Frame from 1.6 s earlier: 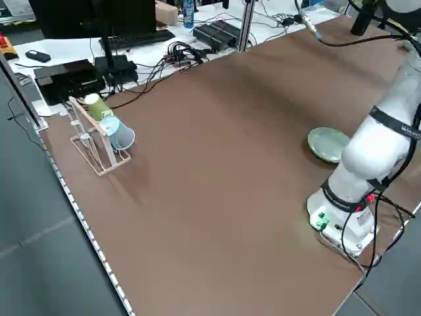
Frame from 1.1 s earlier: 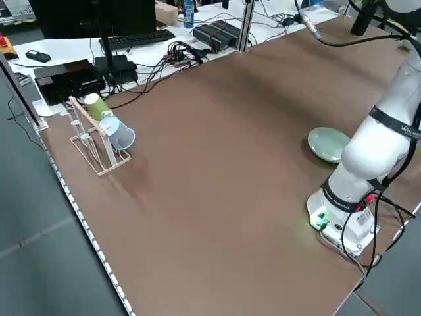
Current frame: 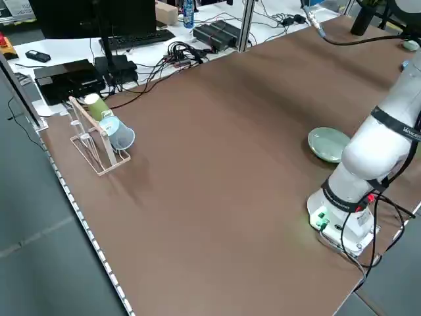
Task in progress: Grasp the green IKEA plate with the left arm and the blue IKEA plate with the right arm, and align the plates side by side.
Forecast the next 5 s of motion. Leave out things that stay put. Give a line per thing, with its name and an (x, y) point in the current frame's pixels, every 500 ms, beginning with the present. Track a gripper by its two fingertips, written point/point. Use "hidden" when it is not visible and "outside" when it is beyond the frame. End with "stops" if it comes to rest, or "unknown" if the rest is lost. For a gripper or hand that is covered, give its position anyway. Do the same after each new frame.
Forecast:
green plate: (330, 145) (330, 145) (330, 145) (330, 145) (330, 145) (330, 145) (330, 144) (330, 144) (330, 143) (319, 134) (305, 123)
left gripper: (230, 5)/(253, 1) (238, 14)/(261, 9) (251, 30)/(273, 23) (272, 55)/(291, 48) (291, 83)/(309, 77) (309, 111)/(326, 106) (314, 122)/(330, 117) (315, 128)/(330, 123) (316, 135)/(330, 129) (304, 128)/(318, 121) (288, 117)/(302, 110)

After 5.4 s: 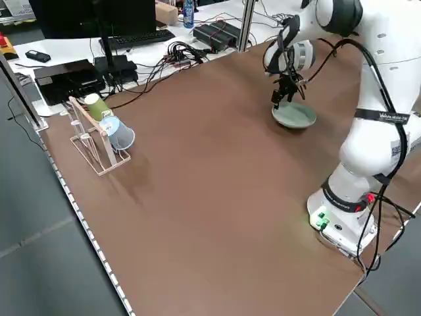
green plate: (294, 115) (290, 113) (285, 111) (284, 110) (284, 109) (287, 101) (288, 97) (293, 94) (302, 93) (306, 93) (307, 93)
blue plate: hidden hidden hidden hidden (363, 80) (356, 84) (353, 85) (350, 85) stops
left gripper: (276, 108)/(289, 101) (276, 107)/(289, 101) (277, 105)/(289, 100) (282, 104)/(294, 98) (289, 101)/(299, 94) (291, 93)/(298, 88) (298, 93)/(302, 88) (306, 94)/(310, 89) (317, 95)/(320, 90) (324, 93)/(327, 87) (325, 87)/(329, 82)
right gripper: outside outside outside outside (340, 72)/(349, 80) (330, 74)/(341, 82) (327, 75)/(337, 82) (325, 75)/(335, 83) stops

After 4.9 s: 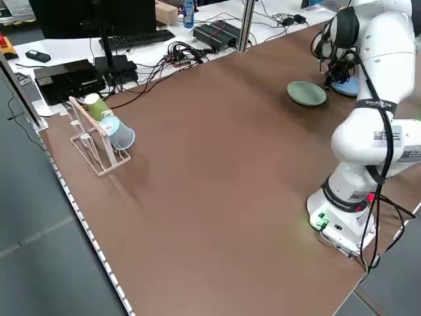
blue plate: (349, 84) (345, 82) (342, 80) (339, 80) (336, 80) (332, 81) (331, 82) stops
left gripper: (326, 89)/(330, 84) (319, 79)/(326, 74) (312, 68)/(322, 65) (291, 53)/(302, 49) (272, 39)/(284, 35) (259, 29)/(273, 25) (246, 21)/(264, 16) (235, 14)/(257, 9) (231, 12)/(253, 8) (228, 11)/(251, 7) (227, 11)/(250, 7)
right gripper: (324, 75)/(333, 84) (322, 75)/(331, 83) (320, 75)/(330, 83) (318, 74)/(326, 83) (315, 72)/(323, 82) (312, 72)/(319, 83) (310, 72)/(317, 83) (309, 71)/(316, 83) (309, 72)/(316, 83) (309, 69)/(315, 80) (310, 59)/(315, 70)

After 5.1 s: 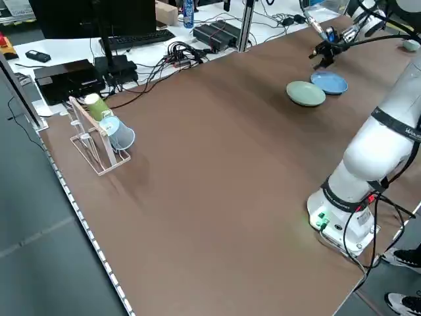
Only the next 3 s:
right gripper: (310, 57)/(314, 68) (319, 38)/(323, 48) (328, 18)/(332, 28) outside outside outside outside

